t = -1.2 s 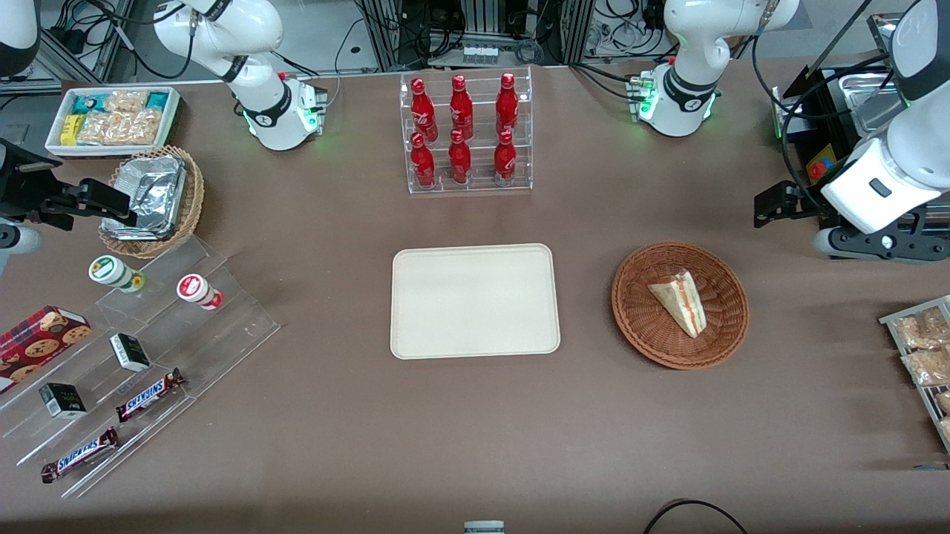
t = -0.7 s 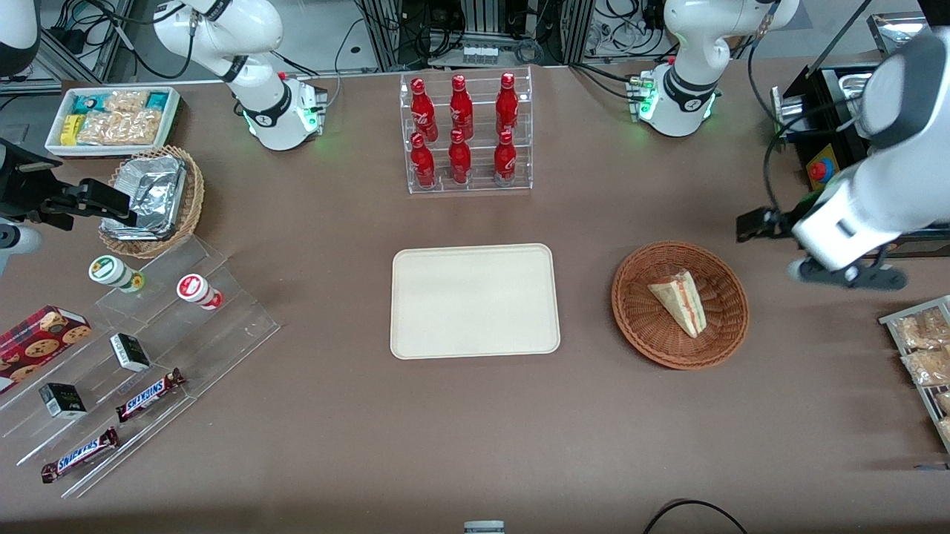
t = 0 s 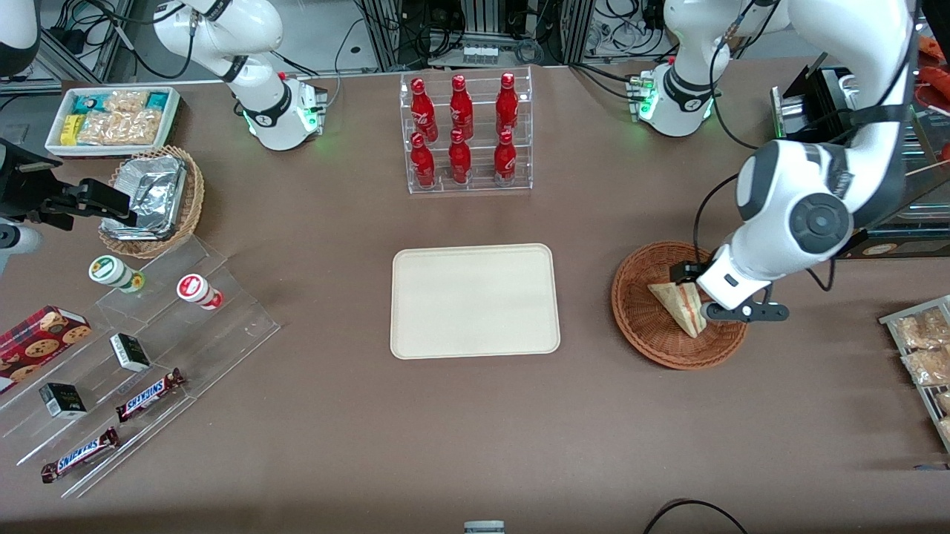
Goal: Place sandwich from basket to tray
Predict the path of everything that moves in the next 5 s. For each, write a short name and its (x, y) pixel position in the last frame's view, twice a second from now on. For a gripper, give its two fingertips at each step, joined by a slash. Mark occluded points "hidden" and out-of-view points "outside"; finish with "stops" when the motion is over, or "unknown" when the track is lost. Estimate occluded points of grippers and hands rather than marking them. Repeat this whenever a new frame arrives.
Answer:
wedge sandwich: (680, 303) (680, 303) (680, 303) (680, 302) (670, 303) (624, 309) (524, 311) (488, 306) (478, 302) stops
gripper: (680, 281)/(726, 281) (674, 292)/(708, 272) (668, 303)/(694, 277) (668, 300)/(683, 284) (672, 288)/(679, 283) (619, 292)/(628, 289) (525, 295)/(533, 294) (481, 291)/(488, 289) (472, 287)/(480, 285) (472, 284)/(481, 282) (455, 292)/(489, 282)

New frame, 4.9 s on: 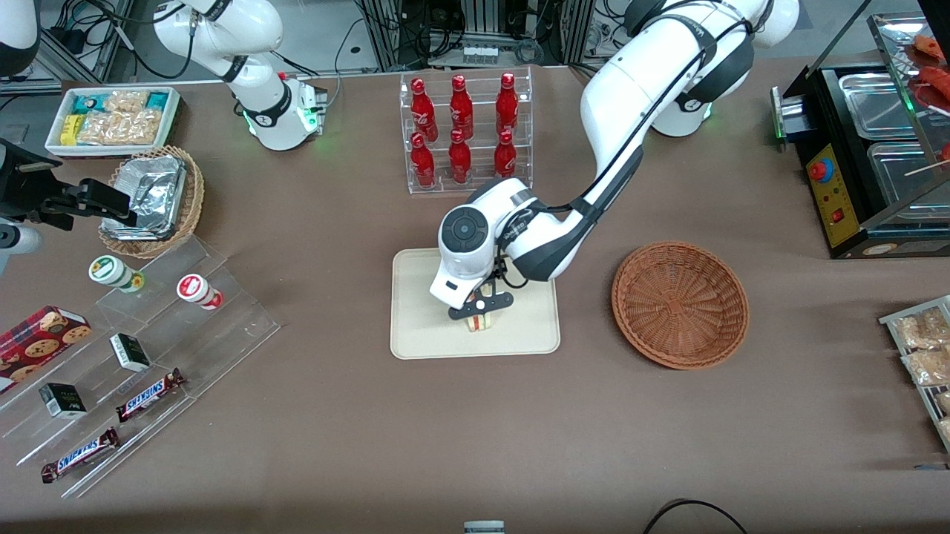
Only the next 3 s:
gripper: (460, 290)/(487, 282) (467, 291)/(511, 280) (542, 289)/(589, 280) (598, 287)/(648, 281) (654, 270)/(707, 272) (745, 236)/(801, 245) (791, 204)/(854, 212)

